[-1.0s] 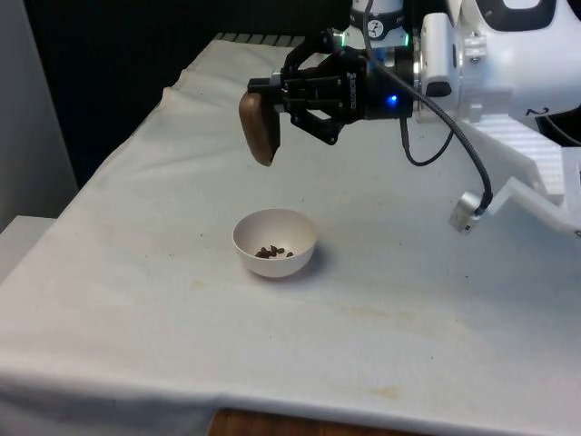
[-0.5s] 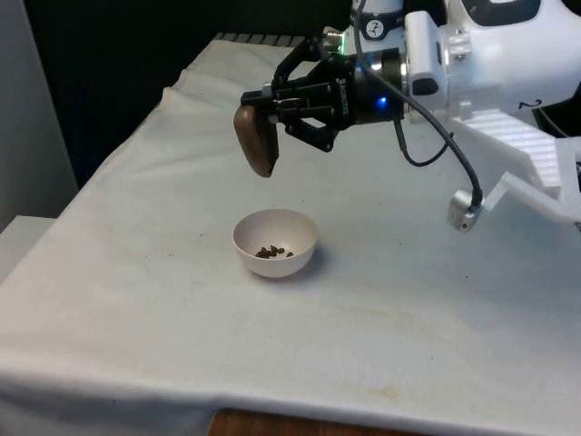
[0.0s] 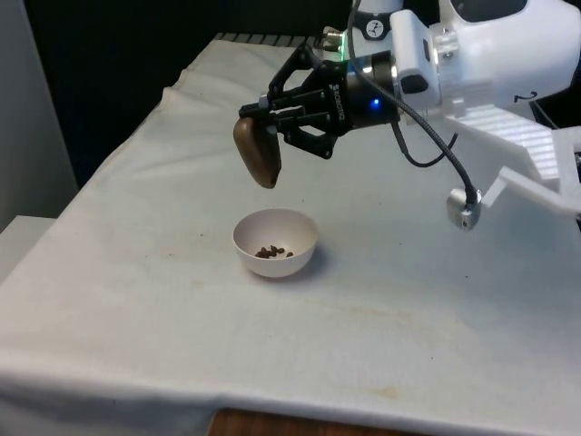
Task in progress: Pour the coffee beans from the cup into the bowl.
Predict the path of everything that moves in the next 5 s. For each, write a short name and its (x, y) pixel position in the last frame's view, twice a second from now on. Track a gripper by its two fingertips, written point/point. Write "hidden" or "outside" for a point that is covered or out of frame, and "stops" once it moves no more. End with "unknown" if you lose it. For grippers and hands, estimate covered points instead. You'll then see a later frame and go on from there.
brown wooden cup: (258, 151) (266, 155) (274, 160) (282, 160) (291, 158) (297, 160) (300, 157) (304, 155) (309, 158) (313, 157) (318, 159)
black robot gripper: (240, 114)/(245, 123) (246, 119)/(252, 128) (253, 125)/(258, 133) (260, 127)/(265, 135) (268, 126)/(274, 134) (273, 129)/(279, 137) (276, 126)/(283, 134) (280, 125)/(287, 133) (284, 130)/(291, 136) (287, 132)/(294, 139) (291, 135)/(298, 142)

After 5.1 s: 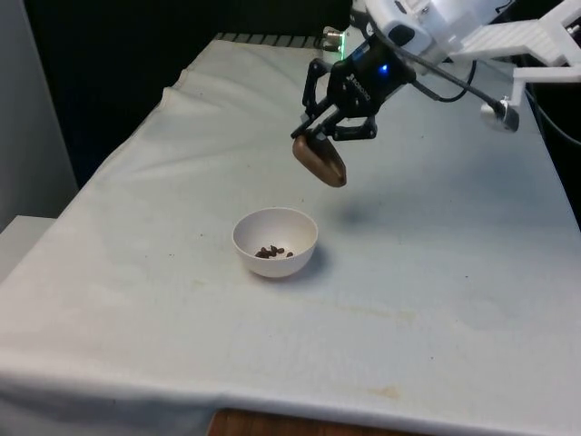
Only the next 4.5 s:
brown wooden cup: (320, 160) (331, 168) (343, 173) (355, 179) (362, 187) (355, 197) (342, 198) (332, 196) stops
black robot gripper: (292, 136)/(300, 143) (303, 148)/(311, 154) (314, 158)/(323, 163) (323, 168)/(332, 172) (330, 178)/(339, 181) (324, 190)/(333, 193) (311, 194)/(320, 197) (301, 194)/(311, 196) (285, 186)/(325, 196) (274, 165)/(331, 181)

